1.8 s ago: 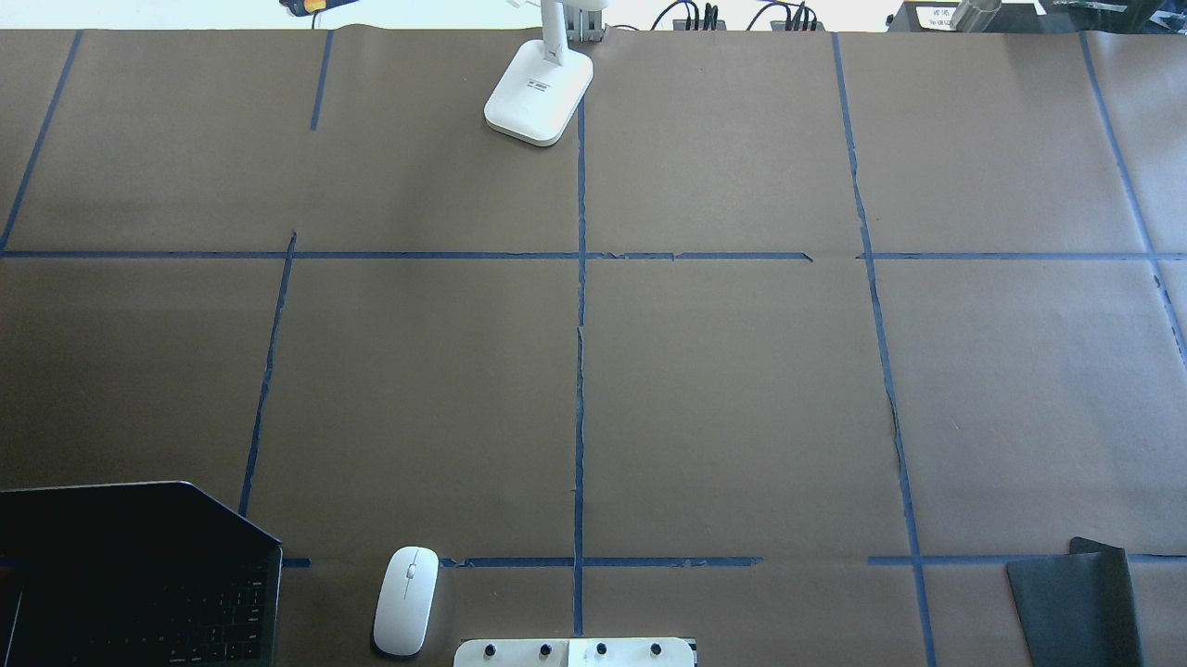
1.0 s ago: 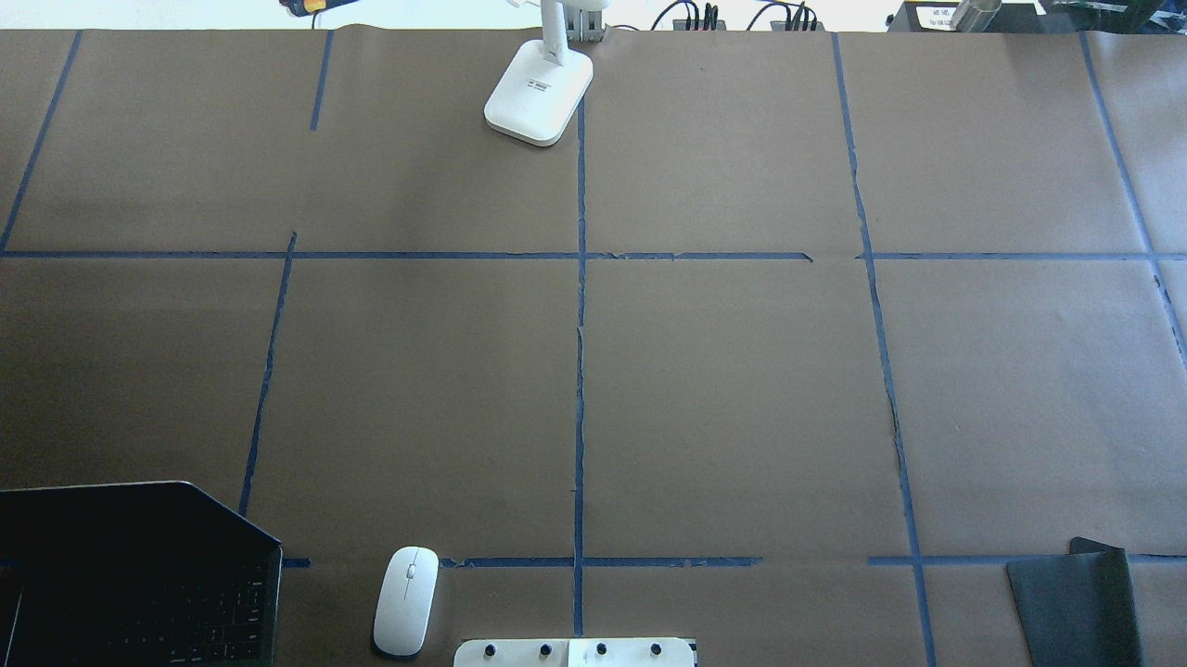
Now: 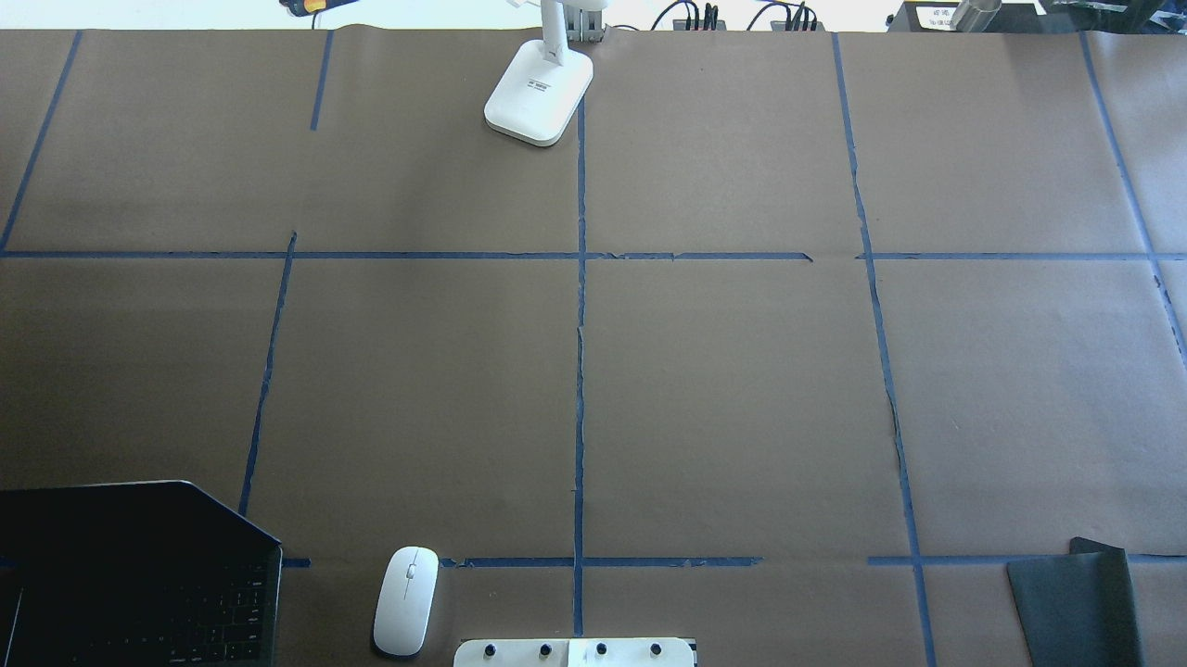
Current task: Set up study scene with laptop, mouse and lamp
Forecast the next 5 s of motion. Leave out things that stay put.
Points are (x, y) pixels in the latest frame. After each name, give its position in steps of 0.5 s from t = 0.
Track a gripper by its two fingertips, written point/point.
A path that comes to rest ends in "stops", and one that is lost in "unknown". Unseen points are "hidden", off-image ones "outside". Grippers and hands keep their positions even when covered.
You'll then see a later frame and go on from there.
grey open laptop: (126, 597) (126, 597) (126, 597) (126, 597) (117, 618) (154, 538) (192, 455) (253, 384) (330, 320) (406, 255) (435, 225)
robot's left gripper: outside (10, 301)/(17, 366) (59, 423)/(33, 507) (75, 493)/(43, 567) (74, 525)/(69, 538) (94, 482)/(91, 488) (141, 356)/(139, 361) (247, 238)/(246, 242) (381, 139)/(380, 143) (448, 119)/(448, 123) (448, 107)/(449, 129)

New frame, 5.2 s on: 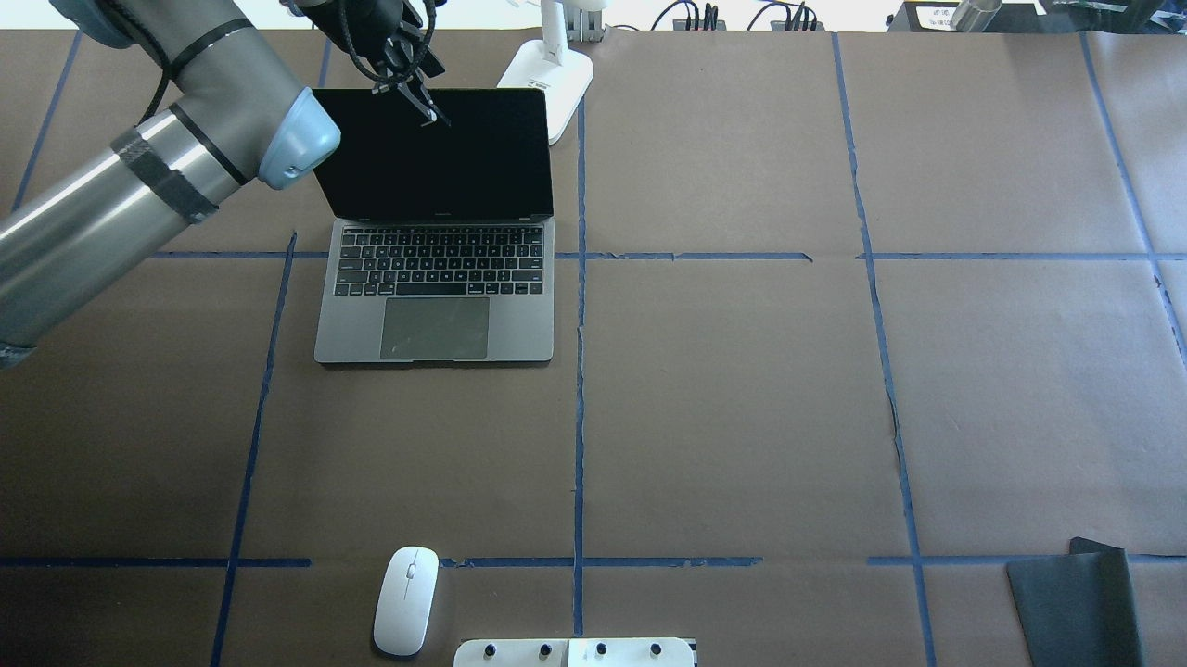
robot's left gripper: (439, 86)/(443, 133) (350, 100)/(358, 160) (212, 173)/(232, 225) outside/(36, 222) outside outside outside outside stops
robot's right gripper: outside outside outside outside outside (1156, 447)/outside (1130, 510)/outside (1122, 559)/outside (1130, 586)/outside (1121, 599)/(1184, 596) (1129, 597)/(1160, 596)

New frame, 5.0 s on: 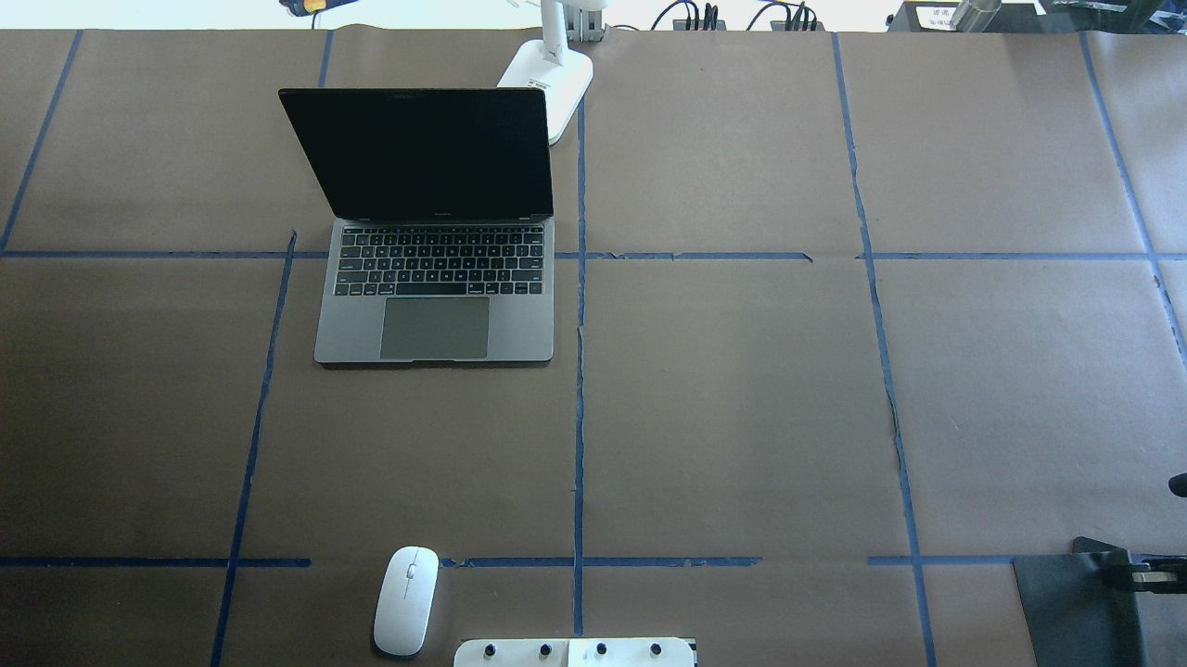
dark mouse pad: (1081, 613) (1066, 610) (988, 580) (843, 468) (737, 378) (652, 299) (626, 272) stops
robot's left gripper: outside outside outside outside outside outside outside outside/(5, 241) (66, 265)/(133, 285) (142, 365)/(218, 379) (250, 502)/(327, 510)
robot's right gripper: (1129, 597)/(1158, 596) (1122, 589)/(1124, 589) (1045, 548)/(1047, 548) (901, 447)/(902, 448) (751, 326)/(753, 327) (668, 249)/(670, 250) (652, 238)/(674, 242) (712, 222)/(773, 227) (856, 219)/(922, 208) (1120, 261)/outside outside

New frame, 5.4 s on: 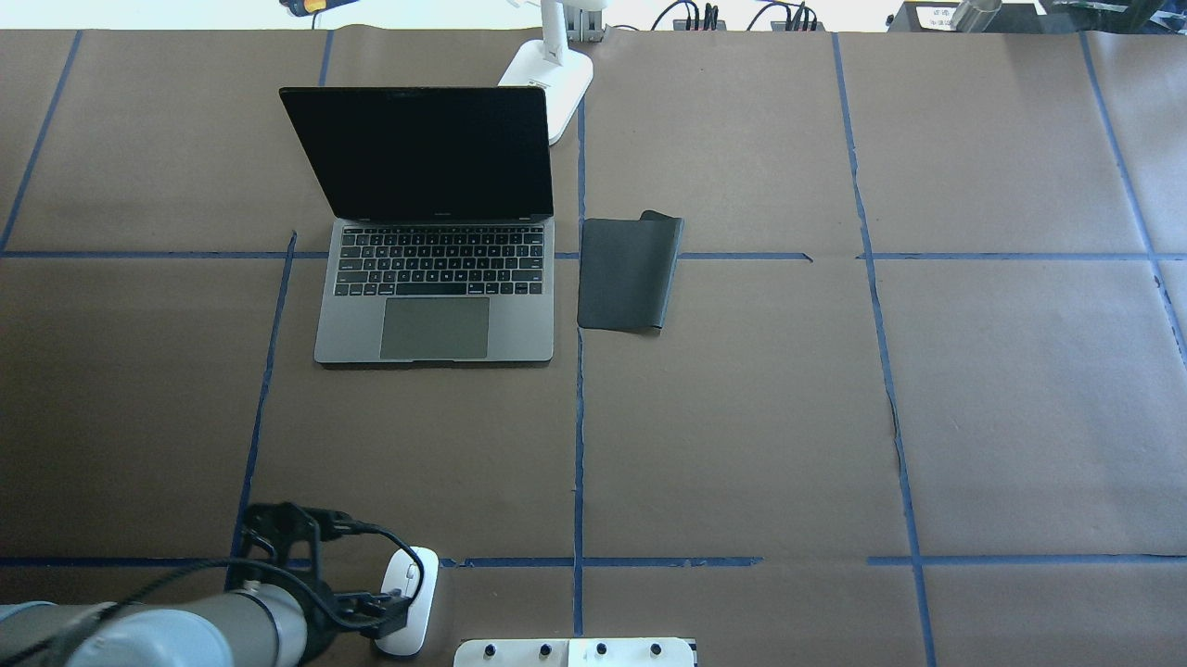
white computer mouse: (406, 600) (406, 600) (408, 600) (435, 570) (502, 472) (568, 374) (623, 292) (640, 261) stops
robot's left gripper: (311, 588)/(389, 598) (358, 620)/(434, 631) (376, 623)/(442, 634) (397, 611)/(447, 619) (475, 498)/(525, 504) (556, 377)/(604, 379) (622, 290)/(665, 290) (624, 274)/(668, 276) (606, 268)/(671, 270) (507, 312)/(574, 315) (354, 329)/(425, 342)

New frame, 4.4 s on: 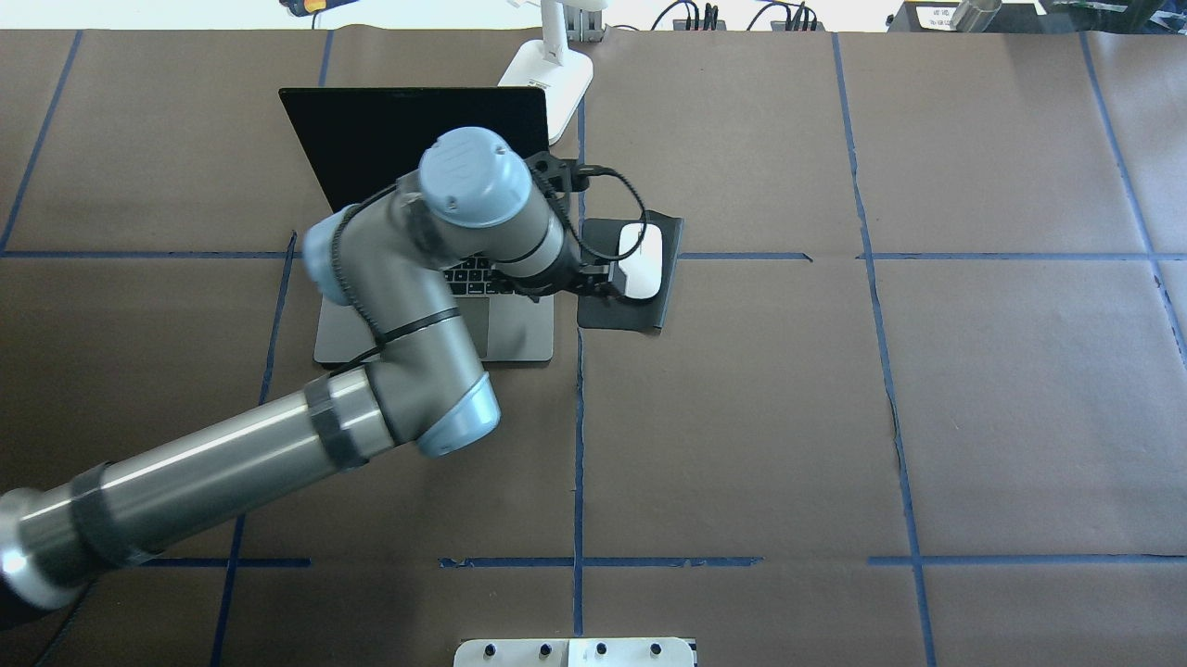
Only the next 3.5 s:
robot's left gripper: (542, 300)/(608, 303) (401, 329)/(471, 337) (186, 294)/(257, 318) outside outside outside outside outside

